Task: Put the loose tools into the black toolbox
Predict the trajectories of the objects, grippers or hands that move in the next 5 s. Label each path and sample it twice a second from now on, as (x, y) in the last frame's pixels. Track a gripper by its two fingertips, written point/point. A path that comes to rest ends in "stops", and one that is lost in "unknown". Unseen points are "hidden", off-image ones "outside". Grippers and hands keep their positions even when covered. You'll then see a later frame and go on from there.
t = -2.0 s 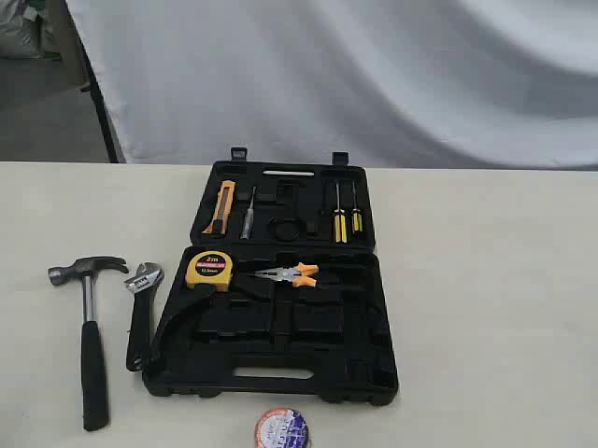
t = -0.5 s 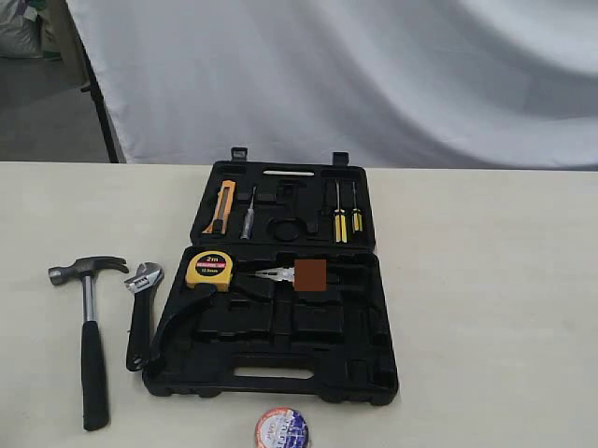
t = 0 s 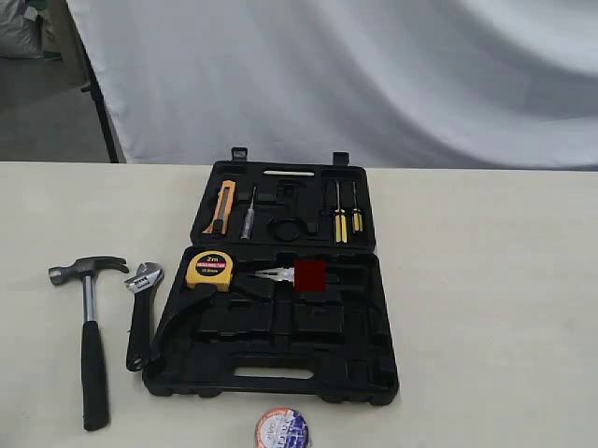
roll of electrical tape: (281, 432) (281, 432) (281, 432) hidden hidden (267, 443) (266, 431) (259, 357) (295, 264) (278, 203) hidden
robot's right gripper: outside outside (349, 369)/(379, 358) outside/(285, 410) outside/(302, 400) outside/(283, 434) outside/(285, 425) (245, 379)/(287, 337) (283, 284)/(324, 259) (263, 216)/(301, 200) (272, 219)/(306, 208)

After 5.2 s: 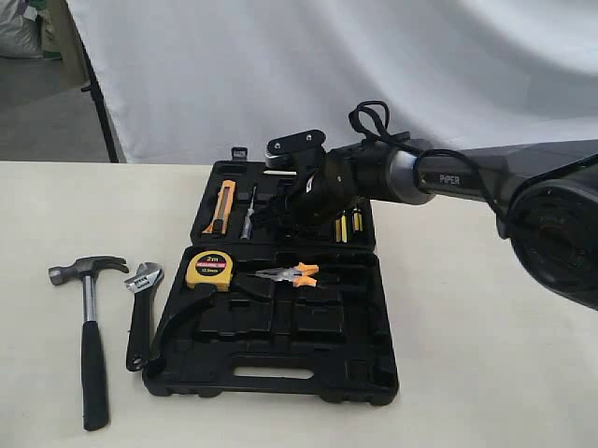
robot's right gripper: (274, 223)/(307, 212) (274, 226)/(306, 215) (273, 225)/(307, 215) (273, 225)/(306, 216) (269, 225)/(302, 216) (268, 224)/(301, 215) (254, 233)/(308, 220) (273, 183)/(305, 173) (293, 224)/(294, 224) (295, 201)/(296, 201) (296, 217)/(297, 216)

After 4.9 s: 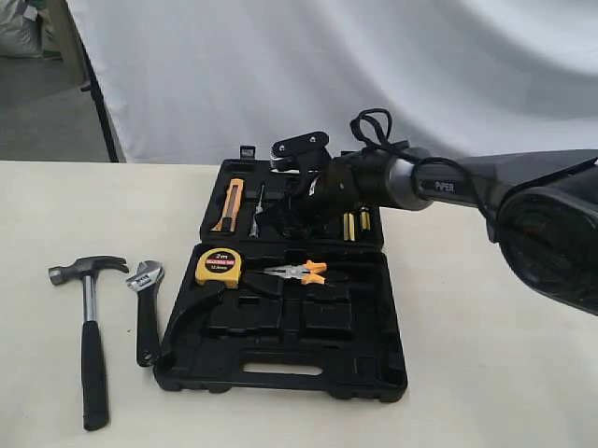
adjustable wrench: (147, 313) (147, 313) (147, 313) (147, 313) (147, 313) (146, 313) (144, 315) (141, 322) (134, 340) (143, 363) (151, 388)
claw hammer: (91, 336) (91, 336) (91, 336) (91, 336) (91, 336) (90, 336) (88, 337) (85, 338) (79, 341) stops
robot's right gripper: (296, 217)/(297, 217) (297, 185)/(298, 184) (301, 221)/(302, 220) (281, 209)/(283, 209) (178, 263)/(239, 229) (104, 301)/(173, 243) (117, 328)/(173, 274) (111, 329)/(130, 307) (106, 342)/(125, 323) (117, 364)/(137, 346) (134, 387)/(134, 387)

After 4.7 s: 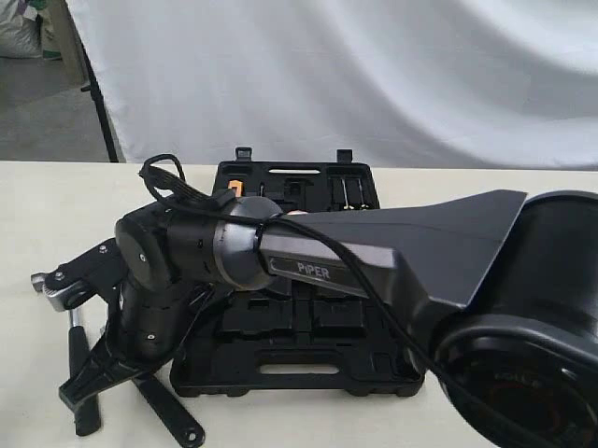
adjustable wrench: (151, 388) (151, 388) (151, 388) (151, 388) (156, 390) (165, 392) (202, 386) (279, 367) (349, 319) (341, 319) (333, 317)
robot's right gripper: (132, 376)/(134, 374) (118, 368)/(121, 366) (86, 368)/(139, 328) (93, 363)/(136, 324) (98, 364)/(137, 327) (102, 354)/(146, 316) (145, 367)/(186, 321) (223, 329)/(253, 282) (297, 277)/(326, 242) (280, 302)/(298, 264) (252, 314)/(261, 272)

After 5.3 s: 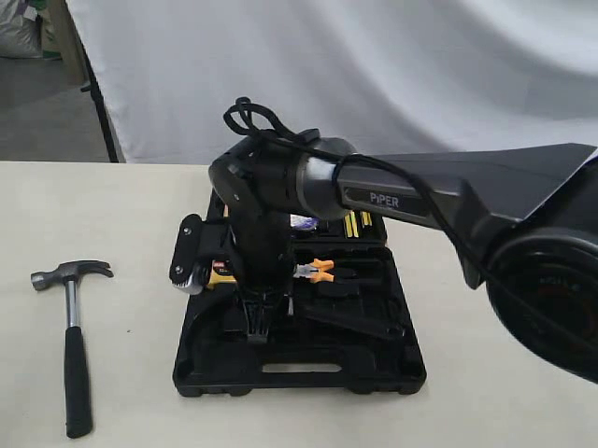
adjustable wrench: (329, 315) (326, 305) (322, 302) (320, 301) (320, 301) (320, 301) (320, 301) (318, 302) stops
robot's right gripper: (267, 319)/(272, 276) (274, 317)/(270, 276) (272, 318)/(267, 276) (257, 317)/(257, 263) (309, 239)/(310, 237) (399, 285)/(399, 285) (403, 303)/(403, 303) (391, 303)/(391, 303) (301, 281)/(301, 281) (288, 297)/(298, 278) (305, 310)/(312, 269)

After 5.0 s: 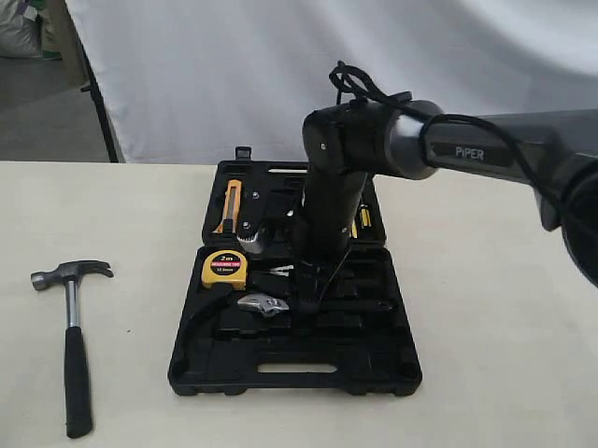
adjustable wrench: (314, 305) (315, 303) (317, 301) (317, 287) (313, 278) (311, 283) (309, 299) stops
robot's right gripper: (306, 306)/(313, 265) (303, 317)/(305, 298) (303, 312)/(305, 297) (302, 287)/(302, 282) (300, 278)/(301, 273) (299, 288)/(299, 283) (303, 321)/(308, 269) (270, 278)/(270, 278) (270, 274)/(270, 274) (300, 269)/(300, 269) (292, 290)/(297, 263)

